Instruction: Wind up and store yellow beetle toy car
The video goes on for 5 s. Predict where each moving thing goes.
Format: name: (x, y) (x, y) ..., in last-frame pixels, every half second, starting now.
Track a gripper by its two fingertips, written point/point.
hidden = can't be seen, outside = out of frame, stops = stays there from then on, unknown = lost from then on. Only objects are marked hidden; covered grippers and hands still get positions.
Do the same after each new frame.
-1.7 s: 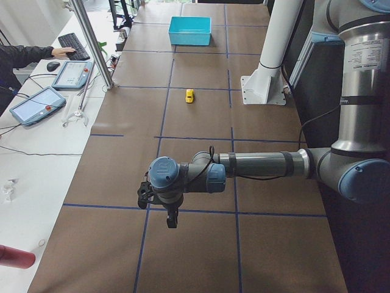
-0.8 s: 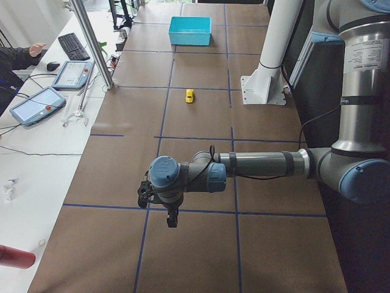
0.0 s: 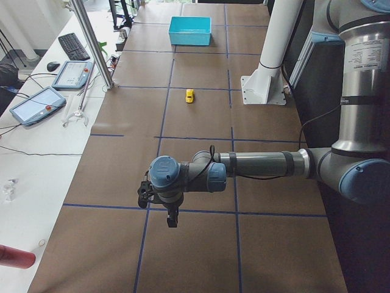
robot's left gripper: (176, 221)/(177, 198) (164, 193)/(168, 172) (139, 148)/(154, 136) (150, 119)/(168, 113) (163, 104)/(180, 102) (168, 94)/(184, 93) (177, 89)/(191, 89) (180, 85)/(194, 85) (182, 88)/(196, 87) (181, 90)/(195, 89) (180, 91)/(193, 90)

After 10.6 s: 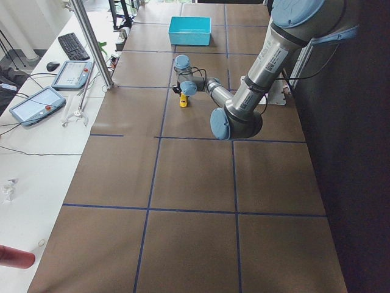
yellow beetle toy car: (183, 100) (183, 103) (183, 108) (182, 113) (184, 99) (187, 85) (189, 65) (191, 49) stops
robot's left gripper: (181, 96)/(189, 96) (181, 98)/(189, 98) (181, 102)/(189, 103) (180, 109)/(188, 110) (176, 115)/(188, 115) (173, 115)/(187, 115) (172, 113)/(187, 112) (174, 109)/(189, 105) (176, 109)/(191, 104) (173, 125)/(187, 116) (164, 164)/(176, 148)

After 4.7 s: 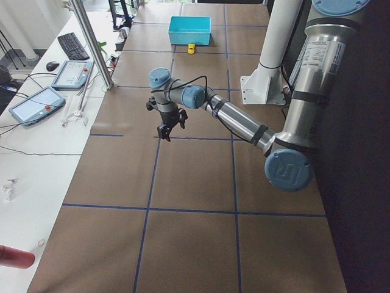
yellow beetle toy car: (191, 49) (191, 49) (191, 49) (191, 49) (191, 49) (191, 49) (191, 49) (191, 49) (191, 49) (192, 46) (193, 34)
robot's left gripper: (170, 140)/(183, 128) (163, 182)/(172, 164) (167, 216)/(172, 194) (174, 228)/(178, 205) (177, 230)/(181, 207) (176, 228)/(179, 205) (174, 220)/(178, 197) (177, 219)/(182, 196) (184, 221)/(187, 198) (184, 220)/(187, 197) (185, 218)/(188, 195)
robot's right gripper: outside outside (190, 11)/(182, 7) (192, 28)/(182, 24) (197, 41)/(186, 39) (198, 45)/(186, 44) (197, 46)/(186, 45) (197, 46)/(186, 45) (196, 47)/(185, 46) (192, 49)/(186, 49) (192, 40)/(186, 39)

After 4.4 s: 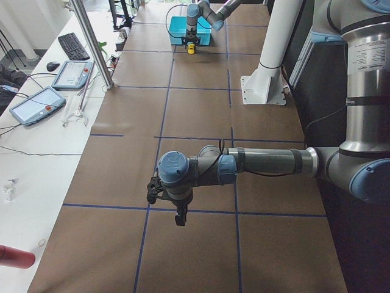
yellow beetle toy car: (191, 49) (193, 37) (194, 24) (195, 17) (193, 21) (192, 26) (191, 29) stops
robot's right gripper: (194, 49)/(185, 48) (192, 44)/(186, 44) (195, 22)/(189, 22) (195, 21)/(189, 21) (192, 29)/(187, 29) (192, 31)/(187, 31) (192, 31)/(187, 31) (196, 30)/(185, 30) (199, 12)/(188, 10) outside outside

